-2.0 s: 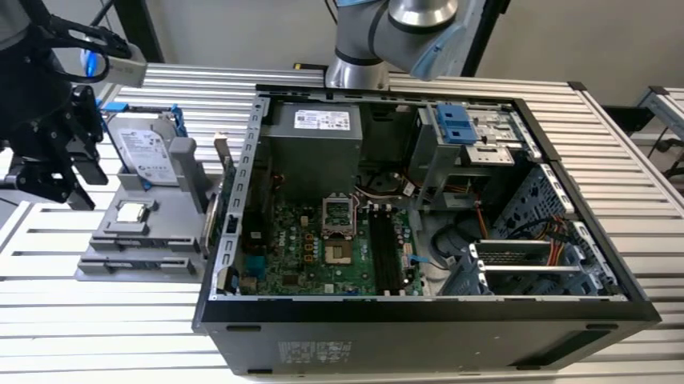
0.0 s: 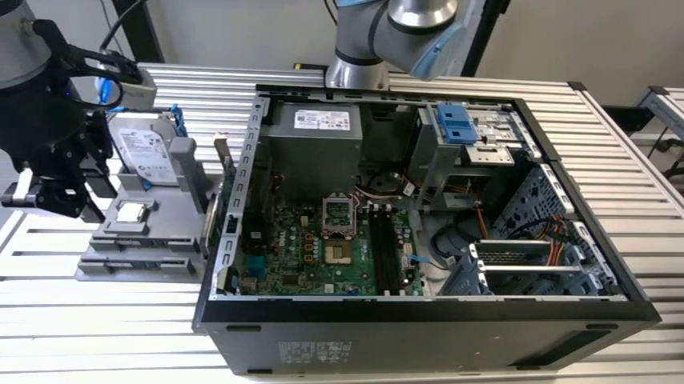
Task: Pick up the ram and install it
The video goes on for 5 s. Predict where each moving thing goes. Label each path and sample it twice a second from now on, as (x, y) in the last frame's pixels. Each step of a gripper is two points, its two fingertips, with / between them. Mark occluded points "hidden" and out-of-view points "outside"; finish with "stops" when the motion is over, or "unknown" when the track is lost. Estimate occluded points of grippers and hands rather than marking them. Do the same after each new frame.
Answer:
gripper: (110, 171)/(78, 232) (113, 176)/(83, 237) (117, 180)/(88, 240) (120, 185)/(92, 244) (123, 189)/(96, 248) (126, 194)/(100, 252) (129, 198)/(104, 256) (131, 205)/(106, 263) (134, 209)/(109, 267) (136, 214)/(112, 271) (138, 218)/(114, 275)

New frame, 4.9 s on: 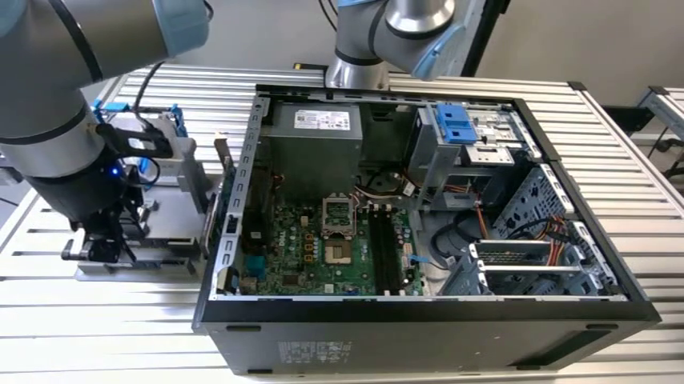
gripper: (138, 217)/(114, 274) (140, 220)/(116, 277) (142, 225)/(118, 282) (143, 229)/(119, 286) (144, 232)/(120, 289) (145, 233)/(121, 290) (145, 233)/(121, 290) (137, 265)/(137, 265) stops

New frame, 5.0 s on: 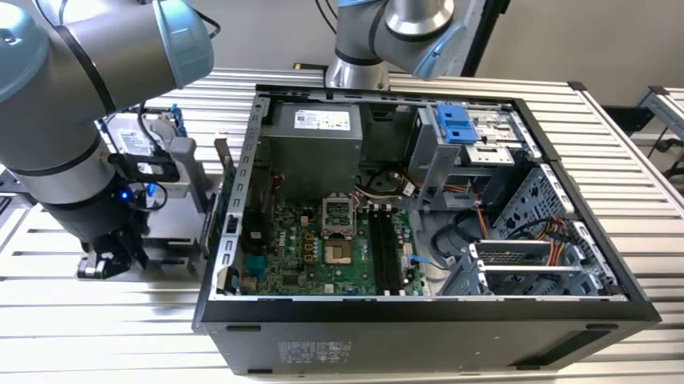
RAM stick: (137, 263) (133, 260) (130, 256) (126, 252) (122, 248) (118, 244) (115, 241) (113, 238) (111, 235) (109, 233) (106, 229)
gripper: (137, 265)/(137, 265) (135, 263)/(135, 263) (132, 259)/(132, 259) (129, 254)/(129, 254) (125, 249)/(125, 249) (122, 245)/(122, 245) (121, 244)/(121, 244) (118, 239)/(118, 239) (116, 236)/(116, 236) (113, 233)/(113, 233) (111, 230)/(111, 230)

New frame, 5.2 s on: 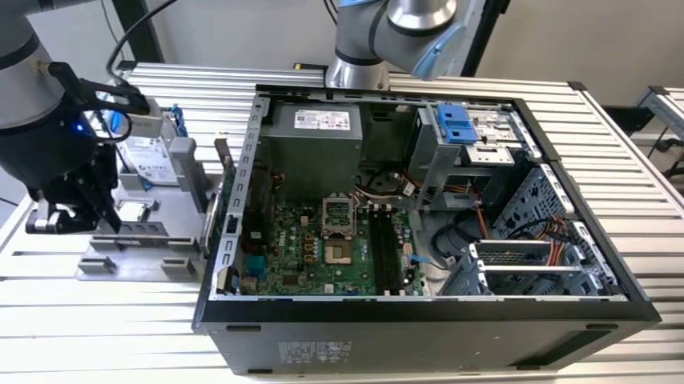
RAM stick: (105, 228) (101, 224) (96, 218) (91, 211) (85, 203) (78, 195) (74, 188) (71, 182) (74, 180) (77, 177) (87, 176)
gripper: (109, 228)/(109, 228) (105, 223)/(105, 223) (102, 219)/(102, 219) (99, 215)/(99, 215) (88, 202)/(88, 202) (81, 193)/(81, 193) (75, 186)/(75, 186) (70, 179)/(70, 179) (67, 176)/(67, 176) (75, 175)/(75, 175) (93, 175)/(93, 175)

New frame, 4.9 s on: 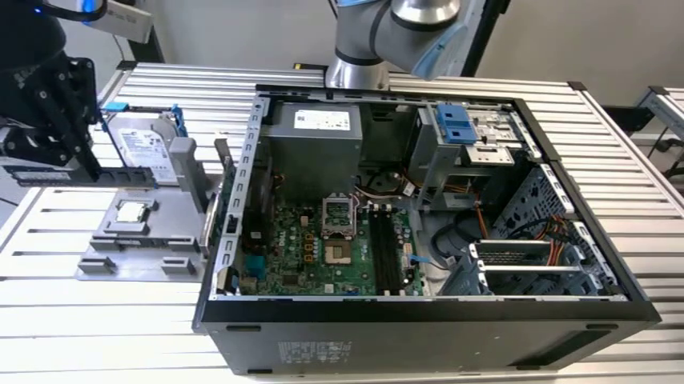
RAM stick: (82, 176) (104, 177) (126, 177) (150, 177) (170, 177) (190, 178) (210, 178) (232, 178) (255, 178) (279, 178) (300, 178)
gripper: (89, 175)/(89, 175) (111, 175)/(111, 175) (135, 176)/(135, 176) (157, 176)/(157, 176) (176, 176)/(176, 176) (198, 177)/(198, 177) (220, 177)/(220, 177) (242, 177)/(242, 177) (265, 177)/(265, 177) (288, 178)/(288, 178) (311, 178)/(311, 178)

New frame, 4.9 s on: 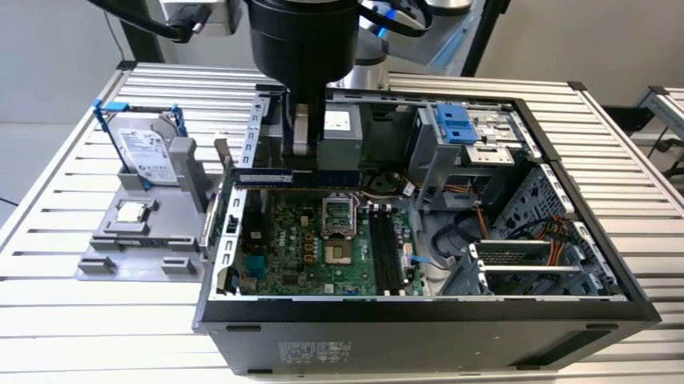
RAM stick: (297, 178) (312, 177) (327, 176) (342, 175) (356, 174) (367, 172) (375, 169) (386, 165) (394, 160) (399, 154) (403, 148)
gripper: (306, 178)/(306, 178) (328, 178)/(328, 178) (343, 177)/(343, 177) (352, 176)/(352, 176) (362, 175)/(362, 175) (373, 173)/(373, 173) (382, 168)/(382, 168) (392, 164)/(392, 164) (401, 159)/(401, 159) (403, 152)/(403, 152) (407, 146)/(407, 146)

